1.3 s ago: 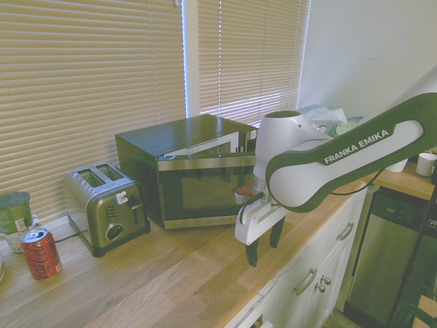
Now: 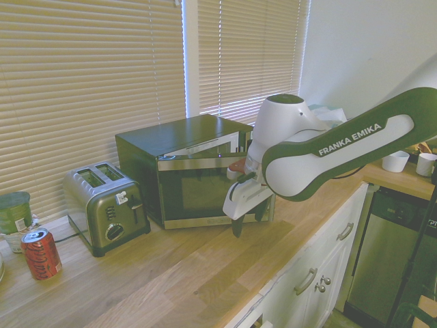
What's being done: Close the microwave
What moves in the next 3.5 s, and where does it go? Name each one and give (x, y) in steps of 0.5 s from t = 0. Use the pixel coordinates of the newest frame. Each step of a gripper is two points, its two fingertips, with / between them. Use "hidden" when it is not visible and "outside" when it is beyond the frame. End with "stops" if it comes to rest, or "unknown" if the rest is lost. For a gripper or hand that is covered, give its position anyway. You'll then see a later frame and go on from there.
microwave door: (218, 191) (217, 188) (215, 186) (211, 183) (208, 181) stops
robot gripper: (238, 237)/(259, 221) (234, 216)/(255, 201) (230, 195)/(251, 181) (221, 171)/(243, 160) (215, 167)/(238, 156) (213, 169)/(236, 158) (224, 193)/(247, 180) (236, 217)/(258, 203)

